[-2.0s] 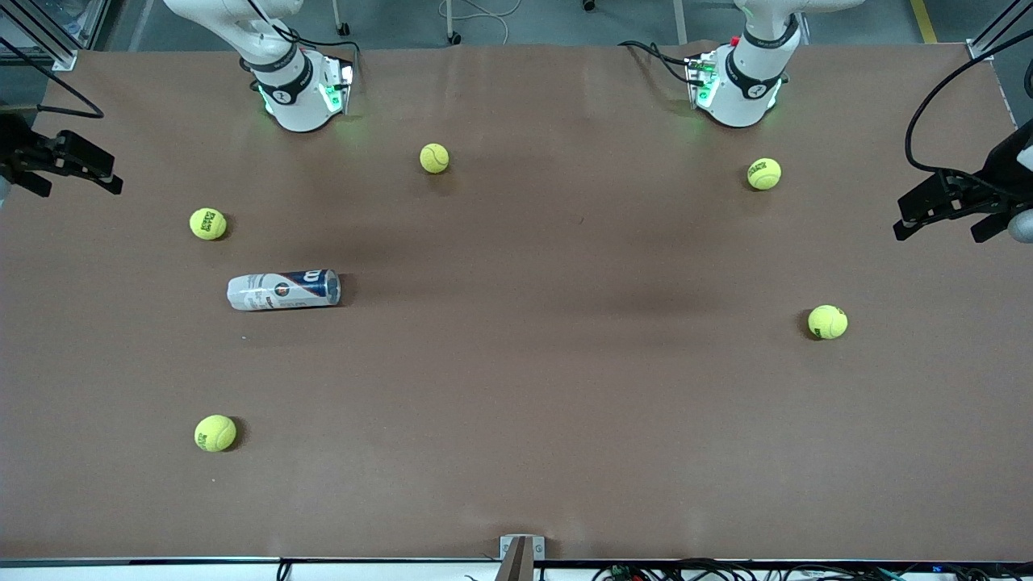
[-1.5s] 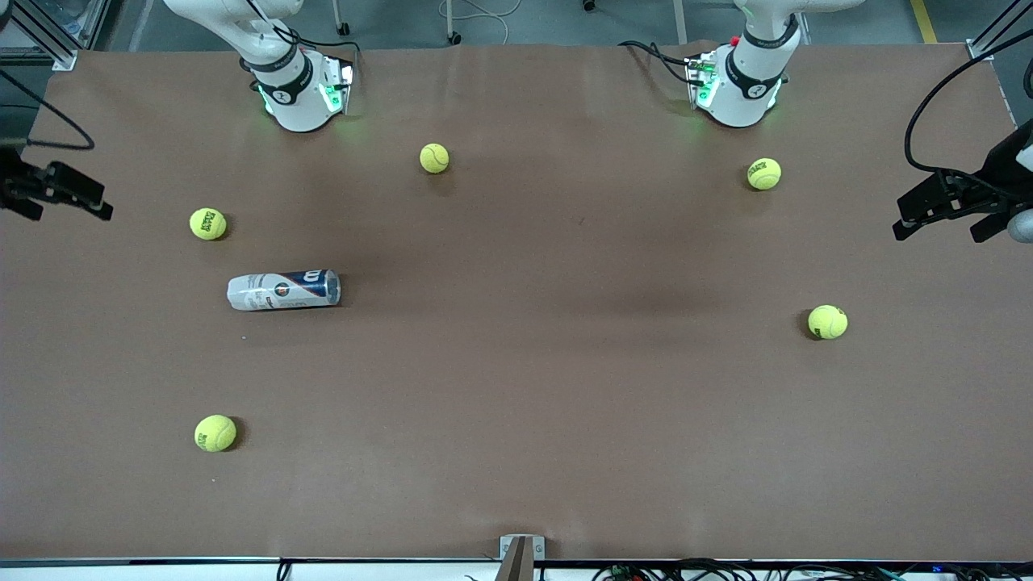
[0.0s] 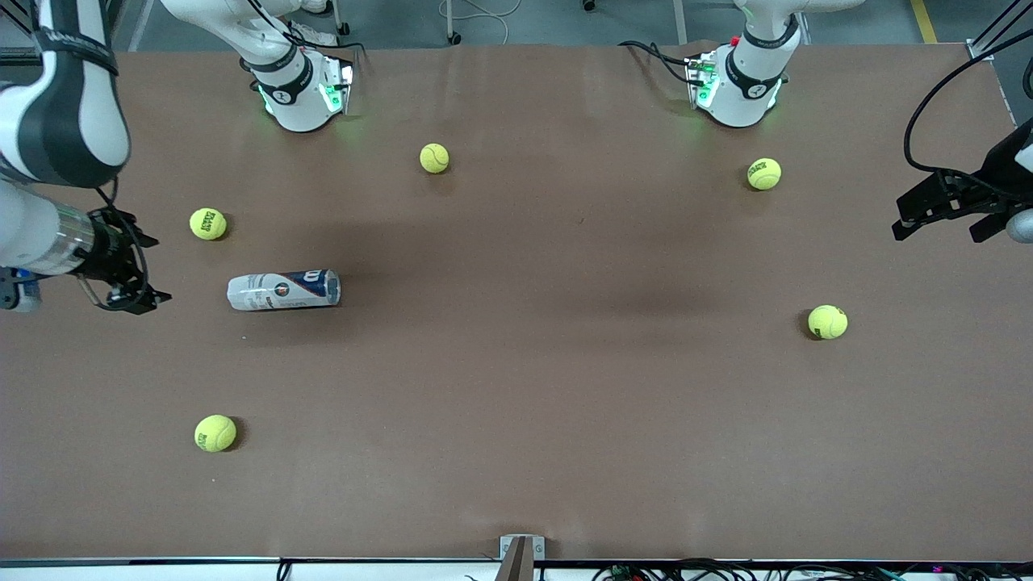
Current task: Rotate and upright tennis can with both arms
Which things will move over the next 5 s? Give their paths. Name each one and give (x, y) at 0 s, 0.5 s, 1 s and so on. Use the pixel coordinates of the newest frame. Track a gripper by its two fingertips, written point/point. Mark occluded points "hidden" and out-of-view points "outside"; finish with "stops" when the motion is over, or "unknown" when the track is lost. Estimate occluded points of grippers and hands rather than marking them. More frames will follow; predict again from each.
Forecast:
clear tennis ball can with white and blue label: (284, 290) (284, 290) (284, 290) (284, 290) (284, 290) (284, 290) (284, 288) (285, 285) (286, 282) (315, 281) (362, 282)
robot's right gripper: (151, 245)/(163, 296) (199, 258)/(198, 306) (241, 264)/(233, 307) (258, 270)/(249, 311) (269, 272)/(259, 312) (271, 271)/(262, 311) (277, 272)/(269, 310) (285, 274)/(280, 306) (286, 270)/(282, 298) (289, 265)/(288, 296) (364, 266)/(365, 298)

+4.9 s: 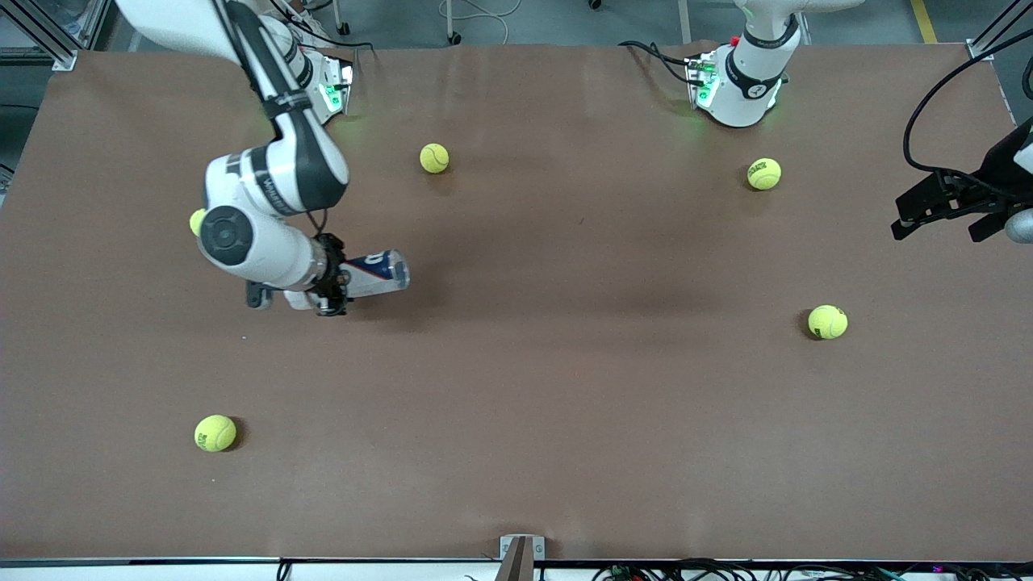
clear tennis ball can with white and blue label: (349, 281) (422, 288) (495, 294) (537, 295) (554, 296) (555, 302) stops
robot's left gripper: (897, 234)/(969, 236) (897, 234)/(968, 236) (894, 233)/(965, 235) (890, 224)/(960, 226) (903, 224)/(970, 224) (887, 237)/(951, 237) (817, 244)/(877, 247) (733, 268)/(776, 271) (672, 285)/(705, 286) (622, 294)/(647, 298) (607, 299)/(625, 307)
robot's right gripper: (348, 267)/(348, 299) (436, 273)/(437, 305) (503, 285)/(502, 316) (538, 288)/(537, 318) (551, 287)/(551, 315) (552, 288)/(551, 319) (553, 286)/(553, 324) (559, 276)/(558, 316) (514, 285)/(525, 330) (389, 304)/(421, 346) (228, 317)/(280, 338)

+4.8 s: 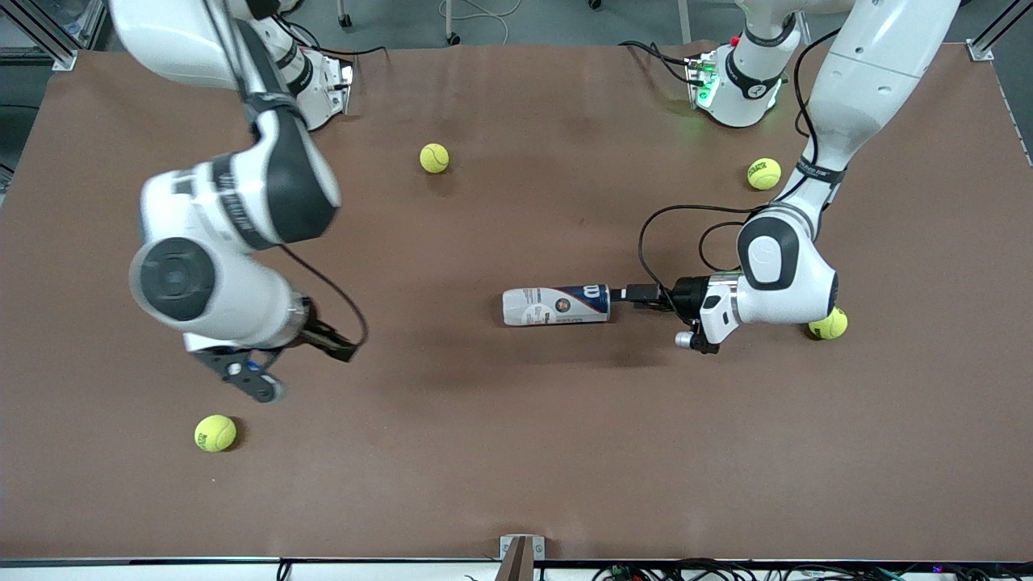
clear tennis ball can with white and blue label: (555, 305) (552, 305) (549, 305) (547, 305) (547, 309) (563, 328) (577, 317) (561, 295) (529, 282) stops
robot's left gripper: (612, 297)/(633, 303) (602, 303)/(618, 310) (588, 306)/(602, 312) (582, 304)/(595, 309) (576, 309)/(581, 311) (589, 334)/(590, 334) (593, 317)/(595, 317) (555, 290)/(558, 289) (509, 274)/(512, 273) (502, 280)/(507, 279) (488, 285)/(520, 278)
robot's right gripper: (301, 316)/(346, 346) (159, 315)/(216, 326) (60, 307)/(121, 310) (25, 301)/(89, 304) (15, 303)/(81, 306) (33, 282)/(96, 283) (21, 272)/(86, 273) (26, 266)/(91, 266) (10, 242)/(77, 241) (15, 212)/(81, 210) (17, 196)/(83, 194)

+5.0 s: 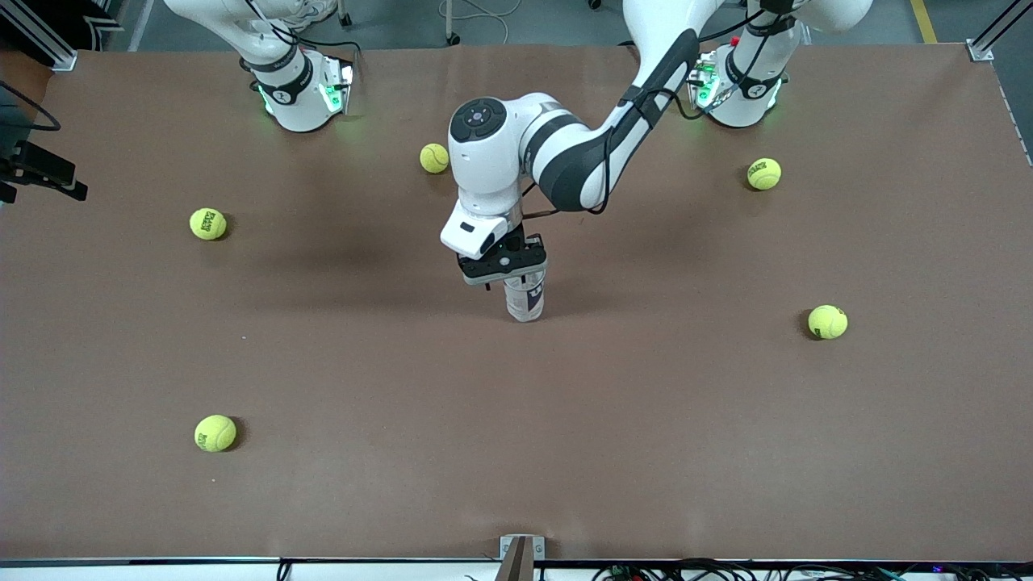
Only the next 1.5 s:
robot's left gripper: (489, 285)/(520, 279) (480, 276)/(533, 264) (654, 293)/(714, 276) (840, 254)/(905, 249)

